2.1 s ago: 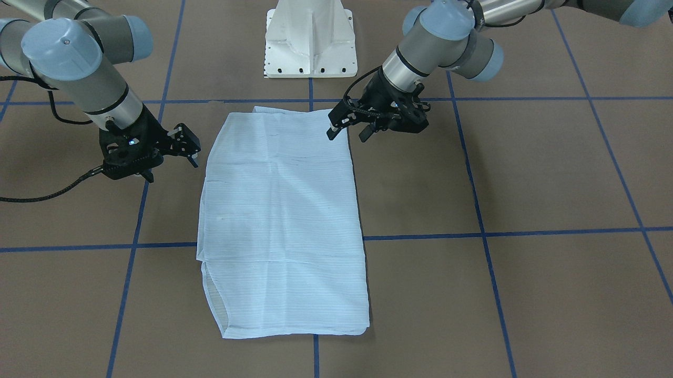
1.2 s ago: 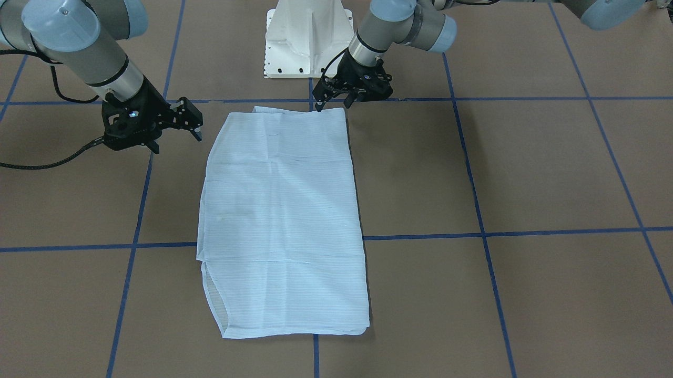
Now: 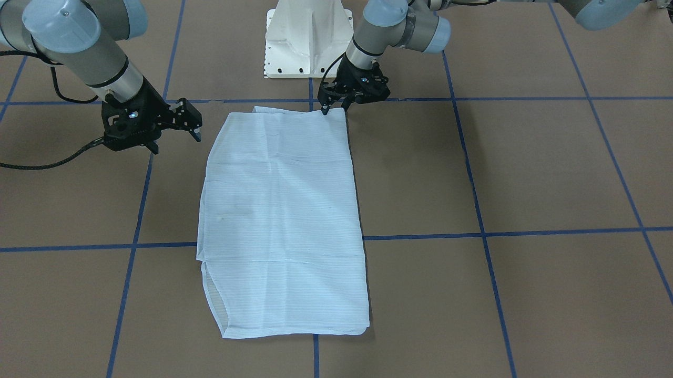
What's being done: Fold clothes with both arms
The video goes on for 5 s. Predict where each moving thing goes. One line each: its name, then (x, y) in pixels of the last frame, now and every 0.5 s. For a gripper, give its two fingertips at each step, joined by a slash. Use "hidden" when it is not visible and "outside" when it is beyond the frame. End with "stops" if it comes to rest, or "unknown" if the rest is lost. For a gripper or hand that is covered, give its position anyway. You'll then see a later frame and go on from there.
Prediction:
robot's right gripper: (198, 140)/(159, 151) (198, 140)/(159, 152) (199, 140)/(160, 151) (215, 132)/(177, 139) (250, 118)/(216, 117) (269, 113)/(239, 103) (270, 122)/(241, 109) (270, 122)/(242, 109) (271, 119)/(244, 106) (269, 121)/(244, 110) (266, 122)/(245, 112)

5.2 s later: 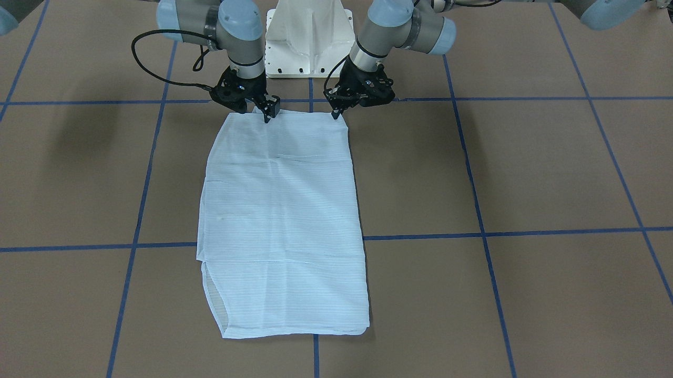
light blue garment: (284, 225) (284, 225) (284, 225) (284, 225) (284, 225) (284, 224) (284, 224) (284, 224) (287, 204) (291, 180) (295, 157)
robot's left gripper: (334, 118)/(334, 118) (334, 119)/(334, 119) (334, 118)/(334, 118) (334, 119)/(334, 119) (335, 119)/(335, 119) (335, 119)/(335, 119) (335, 120)/(335, 120) (334, 116)/(334, 116) (337, 98)/(337, 98) (337, 69)/(336, 69) (334, 34)/(334, 34)
robot's right gripper: (267, 121)/(244, 110) (269, 119)/(245, 108) (268, 119)/(247, 109) (268, 119)/(248, 109) (266, 119)/(249, 110) (259, 116)/(256, 114) (258, 115)/(258, 115) (261, 111)/(261, 111) (262, 101)/(262, 101) (269, 74)/(269, 74) (272, 38)/(272, 38)

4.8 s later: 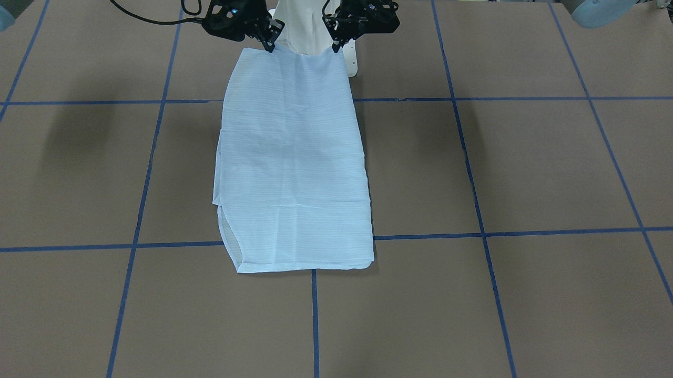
light blue garment: (293, 164) (299, 143) (304, 123) (305, 130) (306, 145) (306, 156) (307, 157) stops
robot's left gripper: (335, 50)/(334, 50) (340, 6)/(340, 6) (345, 8)/(344, 8) (344, 53)/(344, 53) (345, 88)/(344, 88) (353, 108)/(353, 108) (359, 142)/(359, 142) (366, 162)/(366, 162) (364, 171)/(363, 171) (365, 177)/(364, 177) (369, 181)/(369, 181)
robot's right gripper: (272, 50)/(272, 50) (271, 22)/(271, 22) (267, 30)/(267, 30) (266, 69)/(265, 69) (265, 104)/(265, 104) (266, 126)/(266, 126) (273, 149)/(273, 149) (274, 163)/(274, 163) (277, 173)/(276, 173) (278, 178)/(277, 178) (277, 185)/(277, 185)

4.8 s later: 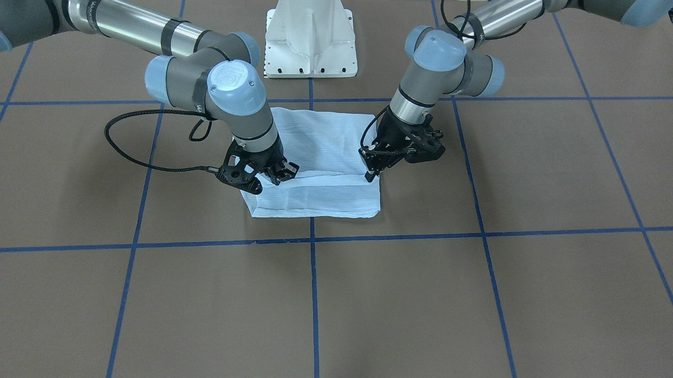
robot's left gripper: (368, 181)/(368, 181) (369, 182)/(369, 182) (391, 189)/(372, 193) (410, 186)/(381, 193) (469, 194)/(436, 198) (584, 192)/(542, 191) outside/(672, 157) outside outside outside outside
robot's right gripper: (278, 183)/(277, 183) (278, 189)/(277, 189) (284, 198)/(262, 190) (291, 198)/(255, 189) (232, 213)/(188, 207) (93, 216)/(39, 219) outside outside outside outside outside

